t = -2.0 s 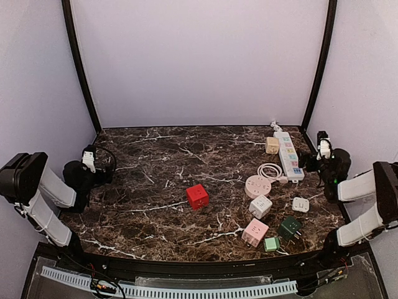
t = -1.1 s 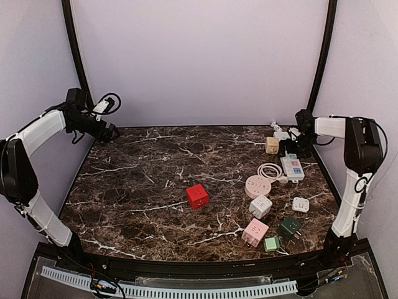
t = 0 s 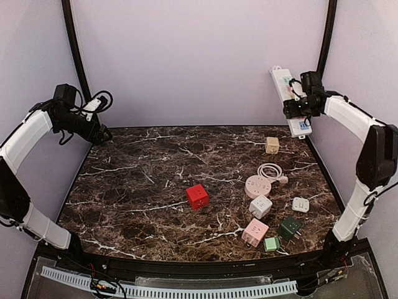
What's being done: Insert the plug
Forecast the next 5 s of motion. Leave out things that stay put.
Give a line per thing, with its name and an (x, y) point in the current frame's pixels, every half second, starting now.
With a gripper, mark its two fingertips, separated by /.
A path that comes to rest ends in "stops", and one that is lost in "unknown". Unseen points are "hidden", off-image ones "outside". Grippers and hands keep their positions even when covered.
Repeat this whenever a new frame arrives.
white power strip: (291, 102) (165, 144) (172, 171) (179, 198) stops
red cube plug: (197, 196) (197, 196) hidden hidden (209, 175) (209, 175) (208, 175) (211, 169) (179, 131) (174, 123) (175, 125)
robot's left gripper: (96, 127)/(112, 137) (69, 120)/(88, 128) (47, 118)/(69, 125) (58, 122)/(78, 129) (62, 124)/(81, 131) (63, 125)/(81, 132) (63, 126)/(82, 133) (68, 126)/(85, 131) (151, 111)/(162, 118) (169, 116)/(177, 120) (172, 120)/(180, 124)
robot's right gripper: (284, 111)/(300, 108) (176, 161)/(181, 140) (165, 235)/(161, 217) (189, 212)/(189, 195) (180, 176)/(188, 154) (203, 171)/(213, 157) (205, 180)/(214, 167) (210, 177)/(216, 168) (175, 138)/(185, 122) (171, 132)/(182, 117) (172, 134)/(182, 119)

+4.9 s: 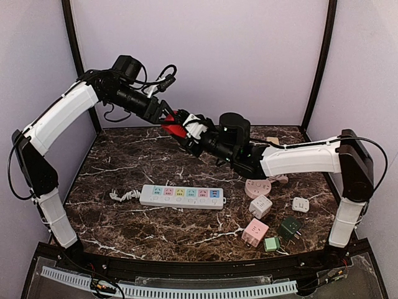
red cube plug: (175, 125) (177, 130) (147, 172) (156, 185) stops
robot's left gripper: (171, 120)/(179, 123) (172, 124)/(179, 127) (149, 165)/(145, 179) (159, 177)/(153, 190) (158, 176)/(152, 188) (156, 175)/(151, 187) (159, 177)/(153, 189) (158, 181)/(153, 193) (157, 179)/(153, 198) (150, 136)/(162, 154) (140, 155)/(155, 165)
robot's right gripper: (172, 134)/(183, 119) (172, 140)/(186, 119) (217, 144)/(224, 122) (223, 160)/(227, 143) (223, 162)/(227, 145) (223, 162)/(227, 145) (223, 163)/(228, 146) (224, 163)/(229, 145) (228, 160)/(240, 146) (238, 174)/(255, 162) (247, 231)/(267, 219)

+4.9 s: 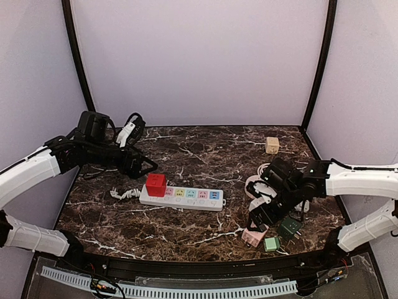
pink cube plug: (255, 232) (251, 228) (215, 177) (184, 137) (180, 130) (184, 139) (184, 153) (184, 152) (194, 145) (213, 147) (225, 151)
robot's left gripper: (142, 155)/(157, 166) (133, 159)/(147, 167) (141, 146)/(154, 154) (164, 129)/(172, 140) (176, 131)/(184, 138) (177, 138)/(182, 150) (180, 148)/(178, 167) (179, 147)/(178, 166) (175, 147)/(175, 171) (158, 166)/(155, 186) (153, 179)/(151, 191)
robot's right gripper: (248, 228)/(267, 216) (251, 235)/(262, 228) (216, 185)/(226, 169) (178, 145)/(187, 126) (180, 142)/(189, 123) (194, 153)/(203, 120) (196, 161)/(192, 133) (190, 162)/(187, 140) (186, 157)/(188, 145) (217, 150)/(228, 145) (220, 155)/(232, 149)

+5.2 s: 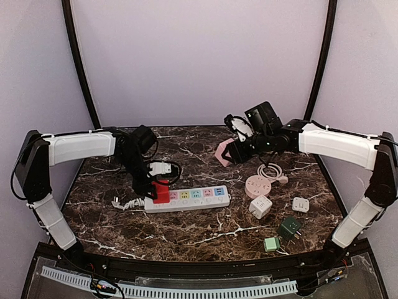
white power strip: (187, 199) (202, 202) stops
red cube plug: (160, 191) (177, 200) stops
pink cube plug: (227, 153) (230, 151) (222, 146) (216, 148) (219, 158) (220, 162) (217, 164) (215, 165) (214, 166) (208, 179) (201, 186)
robot's left gripper: (156, 185)/(156, 198) (170, 179)/(184, 197) (203, 135)/(216, 166) (208, 137)/(216, 154) (213, 150)/(219, 171) (217, 157)/(220, 178) (214, 158)/(218, 179) (213, 159)/(217, 179) (202, 153)/(211, 184) (152, 161)/(169, 181) (138, 168)/(156, 184)
robot's right gripper: (224, 155)/(235, 149) (229, 156)/(242, 152) (217, 147)/(231, 146) (209, 147)/(221, 144) (234, 165)/(235, 130) (222, 176)/(217, 147) (219, 171)/(216, 150) (219, 171)/(216, 152) (216, 168)/(214, 150) (207, 185)/(203, 170) (202, 190)/(197, 177)

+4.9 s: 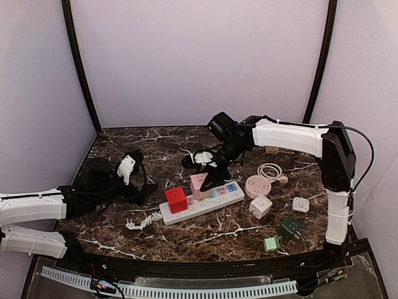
red cube plug: (177, 200) (177, 200) (176, 200) (175, 200) (175, 201) (174, 200) (173, 197) (171, 196) stops
pink cube plug: (201, 186) (201, 188) (202, 190) (199, 190) (199, 190) (198, 191) (197, 193) stops
robot's left gripper: (138, 169)/(157, 185) (137, 166)/(156, 182) (137, 165)/(156, 182) (138, 164)/(157, 181) (138, 164)/(156, 181) (138, 163)/(156, 181) (140, 162)/(158, 180) (146, 161)/(162, 180) (149, 160)/(163, 180) stops
robot's right gripper: (202, 190)/(197, 177) (201, 192)/(197, 179) (201, 194)/(197, 182) (198, 193)/(194, 180) (199, 194)/(195, 181) (197, 194)/(194, 182) (198, 195)/(195, 183) (195, 197)/(194, 185) (194, 180)/(199, 159) (250, 186)/(270, 180) (252, 205)/(269, 200)

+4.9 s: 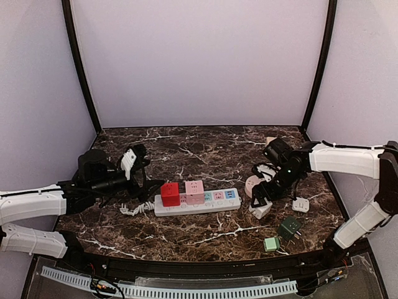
white cube plug: (261, 207) (258, 206) (214, 171) (189, 148) (190, 150) (191, 162) (192, 164) (203, 163) (215, 182) (218, 187) (218, 188)
robot's left gripper: (150, 162)/(164, 182) (151, 161)/(165, 180) (173, 143)/(181, 163) (178, 142)/(190, 156) (182, 144)/(191, 154) (185, 156)/(188, 175) (187, 158)/(189, 179) (172, 152)/(184, 179) (155, 158)/(170, 181) stops
robot's right gripper: (252, 205)/(269, 200) (255, 208)/(265, 204) (207, 167)/(213, 149) (190, 163)/(195, 143) (190, 160)/(195, 139) (204, 168)/(200, 135) (197, 172)/(192, 156) (209, 164)/(209, 150) (218, 189)/(218, 177) (218, 190)/(218, 179) (218, 193)/(217, 182)

